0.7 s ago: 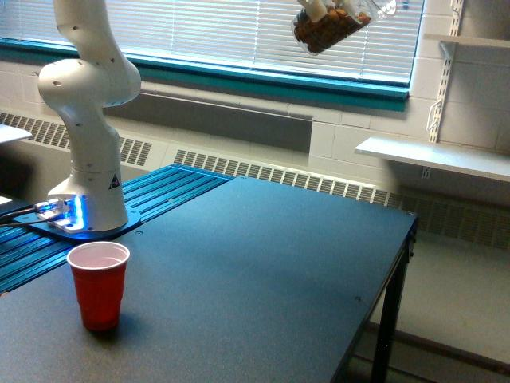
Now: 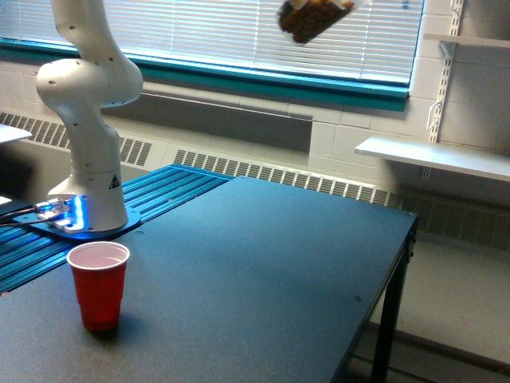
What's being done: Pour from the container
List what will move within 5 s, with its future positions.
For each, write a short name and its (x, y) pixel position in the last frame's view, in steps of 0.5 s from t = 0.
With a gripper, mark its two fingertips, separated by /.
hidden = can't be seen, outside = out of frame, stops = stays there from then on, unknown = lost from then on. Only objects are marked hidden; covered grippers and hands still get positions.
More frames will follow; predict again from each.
clear plastic container: (323, 8) (249, 34) (182, 59) (145, 91) (116, 118) (103, 136) (99, 154) (94, 170) (92, 184) (97, 197) (101, 205)
brown almonds: (314, 18) (239, 44) (172, 70) (139, 105) (113, 131) (100, 146) (97, 160) (93, 173) (91, 184) (97, 198) (99, 206)
gripper: (315, 12)/(318, 12) (248, 38)/(253, 38) (172, 68)/(177, 68) (139, 113)/(144, 113) (110, 132)/(115, 132) (99, 144)/(104, 144) (97, 161)/(102, 161) (94, 174)/(99, 173) (89, 184)/(94, 184) (95, 194)/(100, 194) (98, 201)/(103, 200)

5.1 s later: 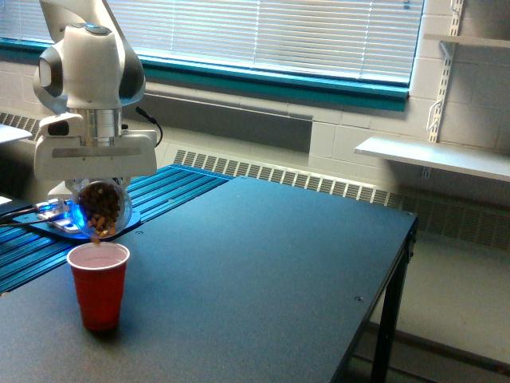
clear plastic container: (101, 207) (103, 209) (102, 210) (96, 211) (91, 211) (90, 212) (93, 212) (94, 212) (94, 211) (95, 208) (93, 206)
brown almonds: (100, 207) (102, 210) (102, 212) (96, 212) (91, 213) (90, 214) (91, 217) (93, 218) stops
gripper: (98, 202)/(103, 202) (103, 204)/(107, 204) (100, 207)/(105, 206) (96, 206)/(101, 206) (88, 205)/(93, 205) (89, 205)/(93, 205) (90, 206)/(95, 206) (91, 206)/(96, 206) (92, 204)/(97, 205) (91, 202)/(95, 202) (88, 199)/(93, 200)

